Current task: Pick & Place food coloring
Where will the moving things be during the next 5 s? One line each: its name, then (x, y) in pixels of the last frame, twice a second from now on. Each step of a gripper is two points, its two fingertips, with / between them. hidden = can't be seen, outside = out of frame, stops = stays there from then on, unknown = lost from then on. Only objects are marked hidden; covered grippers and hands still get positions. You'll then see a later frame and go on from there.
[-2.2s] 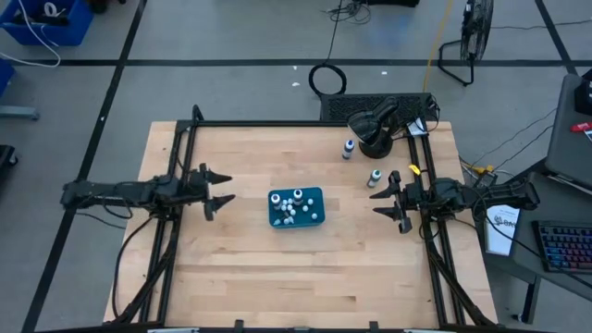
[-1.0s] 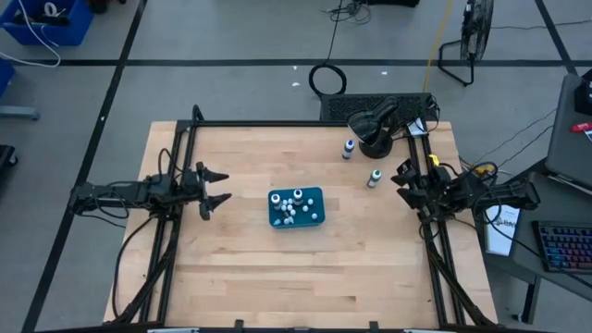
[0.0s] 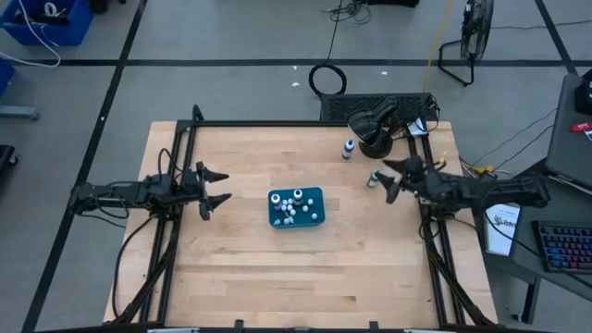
robot's right gripper: (375, 170)/(383, 160) (378, 178)/(388, 169) (370, 177)/(380, 167) (369, 180)/(378, 170) (374, 182)/(381, 174) (356, 192)/(360, 186) (327, 183)/(329, 176) (320, 191)/(320, 183) (320, 192)/(320, 185) (323, 195)/(324, 188) (322, 197)/(323, 190)

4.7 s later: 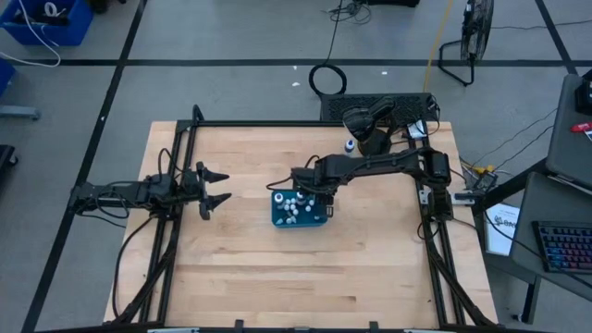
blue-capped food coloring bottle: (348, 149) (348, 149) (348, 149) (348, 149) (348, 149) (348, 149) (346, 153) (337, 171) (328, 190) (322, 203) (321, 208)
robot's right gripper: (324, 195)/(324, 188) (322, 198)/(323, 188) (332, 186)/(337, 171) (344, 165)/(353, 154) (354, 152)/(364, 144) (346, 145)/(356, 138) (345, 142)/(351, 138) (336, 155)/(339, 151) (337, 175)/(339, 170) (319, 202)/(320, 196) (312, 214)/(314, 208)

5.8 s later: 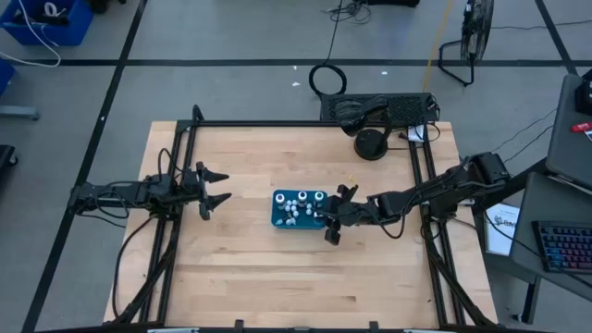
robot's right gripper: (315, 216)/(317, 210) (315, 232)/(318, 217) (378, 249)/(363, 235) (412, 240)/(393, 223) (388, 250)/(373, 233) (405, 222)/(392, 204) (375, 201)/(371, 184) (368, 194)/(368, 179) (366, 198)/(367, 185) stops

